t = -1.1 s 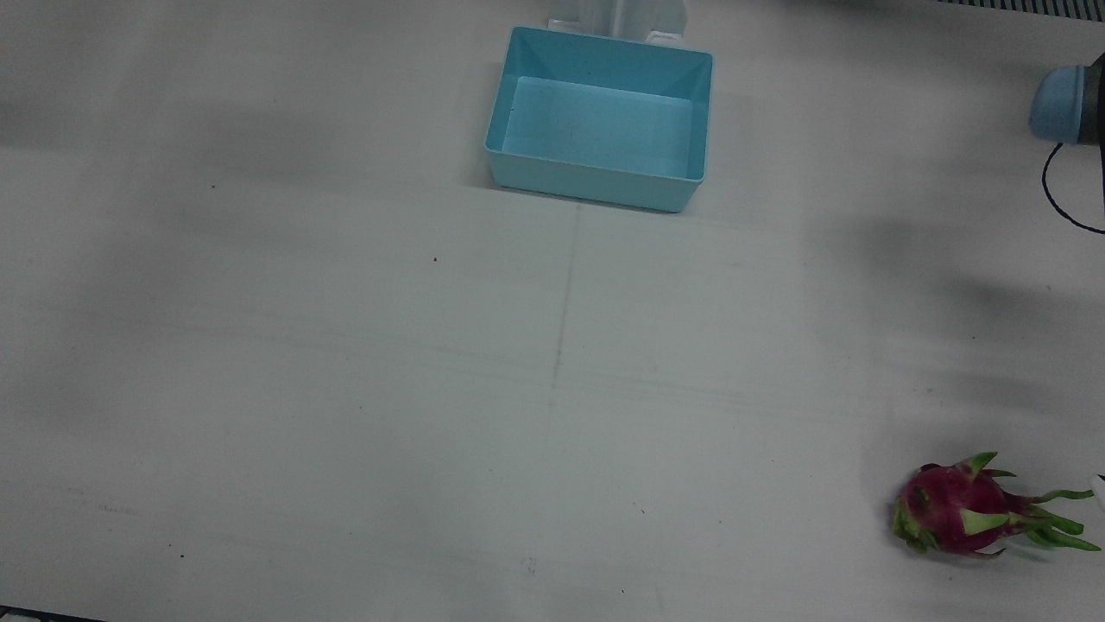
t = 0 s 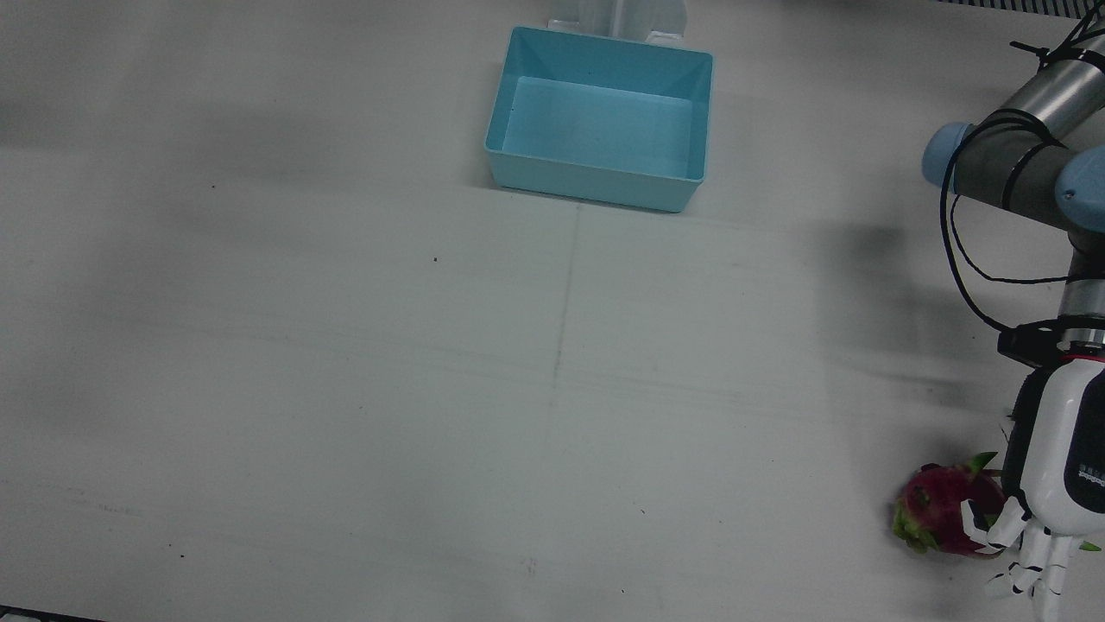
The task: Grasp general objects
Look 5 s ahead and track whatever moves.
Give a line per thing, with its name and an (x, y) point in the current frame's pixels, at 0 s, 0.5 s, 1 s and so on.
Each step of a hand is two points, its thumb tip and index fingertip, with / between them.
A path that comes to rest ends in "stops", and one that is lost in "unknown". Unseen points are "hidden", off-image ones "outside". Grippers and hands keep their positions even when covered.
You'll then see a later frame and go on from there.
pink dragon fruit: (967, 508) (967, 508) (967, 508) (968, 509) (971, 510) (972, 512) (972, 512) (973, 507) (974, 502) (947, 473) (917, 442)
five-fingered robot hand: (965, 503)/(988, 587) (949, 506)/(972, 586) (933, 509)/(956, 585) (923, 511)/(944, 584) (920, 510)/(937, 584) (919, 510)/(935, 574) (921, 508)/(937, 555) (931, 496)/(940, 545) (940, 483)/(942, 535) (914, 451)/(911, 506) (884, 416)/(875, 475)

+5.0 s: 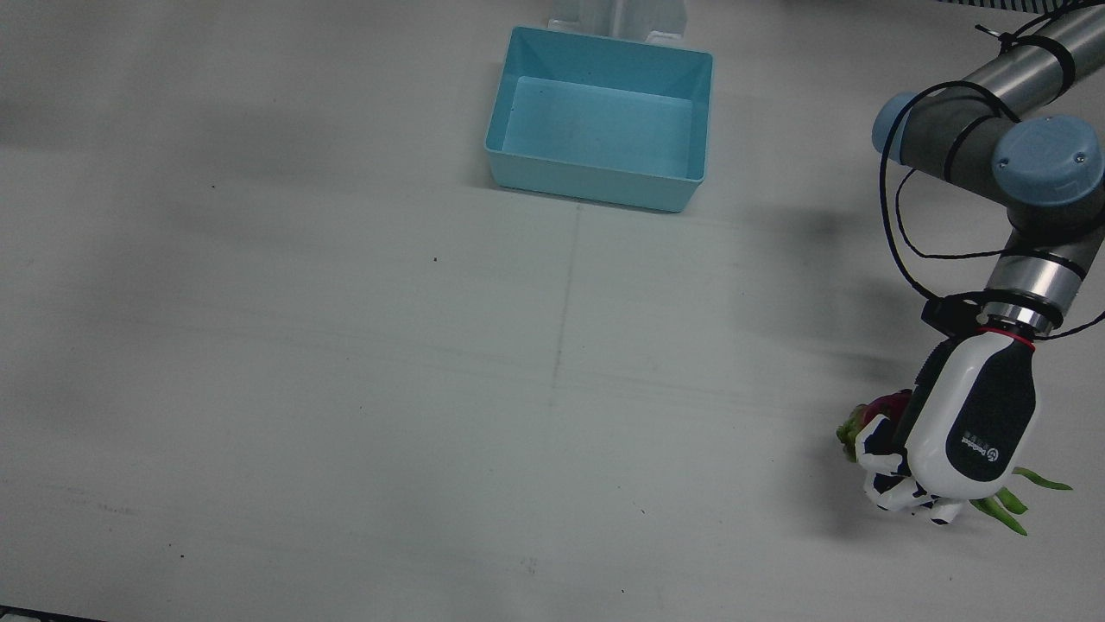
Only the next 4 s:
pink dragon fruit: (917, 442) (778, 314) (681, 205) (617, 109) (567, 31) (582, 28) (586, 33) (600, 68) (614, 104)
five-fingered robot hand: (884, 416)/(875, 475) (746, 271)/(718, 314) (657, 159)/(619, 187) (604, 71)/(563, 83) (565, 0)/(520, 0) (585, 0)/(532, 0) (594, 1)/(530, 0) (602, 14)/(540, 11) (610, 28)/(549, 21)

